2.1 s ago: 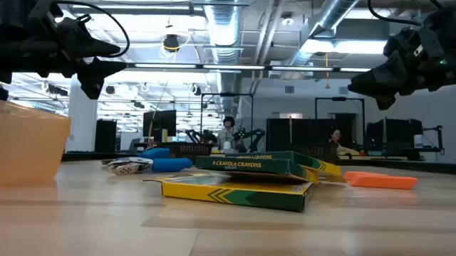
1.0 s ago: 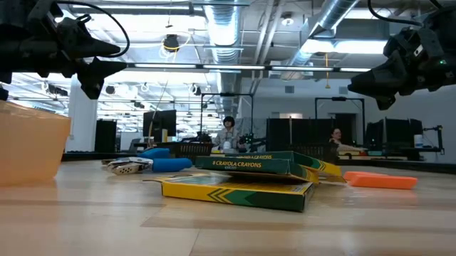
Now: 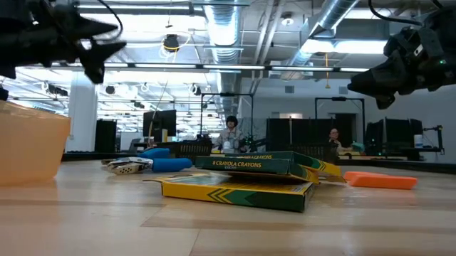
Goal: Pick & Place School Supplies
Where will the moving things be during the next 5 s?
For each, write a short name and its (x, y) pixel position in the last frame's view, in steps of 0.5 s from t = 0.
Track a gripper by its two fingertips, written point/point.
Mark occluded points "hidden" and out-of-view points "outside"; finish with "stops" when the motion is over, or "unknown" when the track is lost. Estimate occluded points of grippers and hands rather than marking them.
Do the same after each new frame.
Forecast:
robot's left gripper: (128, 43)/(121, 28) outside outside outside (178, 54)/(177, 42) (231, 61)/(226, 47) (231, 114)/(231, 101) (220, 131)/(224, 113) (230, 140)/(236, 121) (255, 144)/(262, 126) (265, 157)/(273, 138)
robot's right gripper: (349, 89)/(346, 95) (363, 12)/(358, 21) (370, 2)/(364, 13) (371, 3)/(365, 13) outside outside stops

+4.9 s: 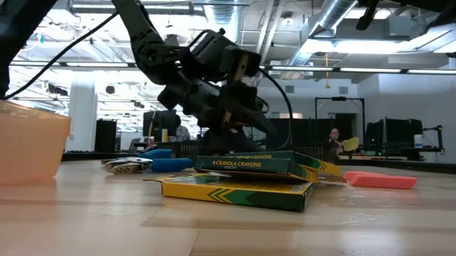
robot's left gripper: (265, 155)/(273, 136) (256, 169)/(264, 151) (252, 182)/(261, 166) (261, 160)/(269, 144) (257, 53)/(259, 40) (235, 13)/outside outside outside outside stops
robot's right gripper: outside outside outside outside (357, 19)/(359, 33) outside outside outside outside outside outside

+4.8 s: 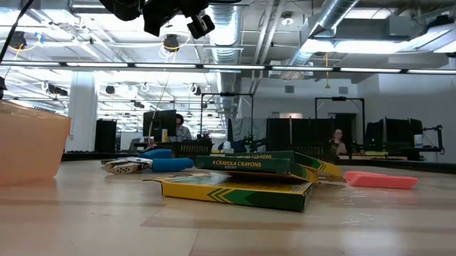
robot's right gripper: outside outside outside outside outside (272, 48)/(283, 55) (243, 89)/(252, 94) (316, 166)/(334, 169) (292, 160)/(338, 171) (275, 151)/(309, 161) (280, 76)/(308, 83)

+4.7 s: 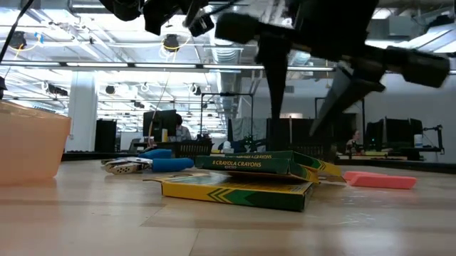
blue-handled pliers: (140, 158) (140, 158) (140, 158) (140, 158) (140, 158) (135, 159) (129, 161) stops
robot's left gripper: outside outside (198, 71)/(194, 67) (179, 104)/(164, 105) (180, 127)/(174, 104) (190, 144)/(194, 122) (182, 174)/(187, 153) (186, 185)/(192, 164) (192, 188)/(199, 166) (195, 186)/(200, 170) (175, 200)/(177, 184)
robot's right gripper: (273, 134)/(305, 143) (276, 45)/(300, 53) outside outside outside outside outside outside outside outside outside

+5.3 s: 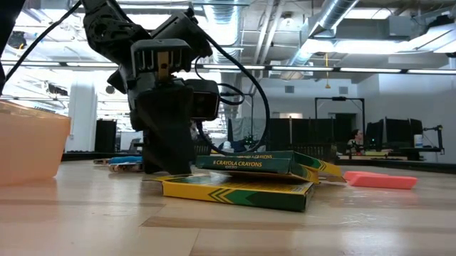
yellow and green crayon box with open flap: (237, 191) (243, 193) (244, 193) (280, 198) (297, 200) (299, 201) (299, 201) (299, 201) (299, 201) (299, 201) (317, 204)
green and yellow crayon box: (253, 168) (257, 169) (259, 169) (281, 170) (291, 171) stops
green and yellow crayon box: (278, 161) (280, 161) (282, 161) (290, 162) (294, 162) stops
robot's left gripper: (171, 201)/(173, 184) (172, 201)/(175, 183) (169, 209)/(173, 191) (174, 205)/(175, 203) (231, 161)/(231, 161) (263, 117)/(261, 100) (236, 132)/(224, 120) (197, 173)/(181, 156) (210, 179)/(196, 160) (226, 185)/(213, 166) (186, 202)/(170, 174)

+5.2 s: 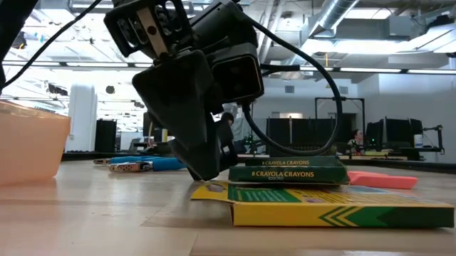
yellow and green crayon box with open flap: (325, 205) (325, 205) (325, 205) (325, 205) (326, 204) (335, 201) (345, 183) (299, 112) (199, 34) hidden hidden
green and yellow crayon box: (289, 175) (289, 175) (289, 175) (289, 175) (289, 175) (296, 174) (309, 174) (317, 180) (318, 193) stops
green and yellow crayon box: (294, 164) (294, 164) (294, 164) (294, 164) (294, 164) (301, 164) (316, 163) (321, 163) (321, 174) stops
robot's left gripper: (191, 206)/(179, 185) (228, 151)/(215, 146) (229, 135)/(208, 143) (183, 162)/(156, 180) (214, 195)/(187, 219) (246, 182)/(228, 201) (252, 182)/(252, 182) (233, 47)/(233, 47) outside outside outside

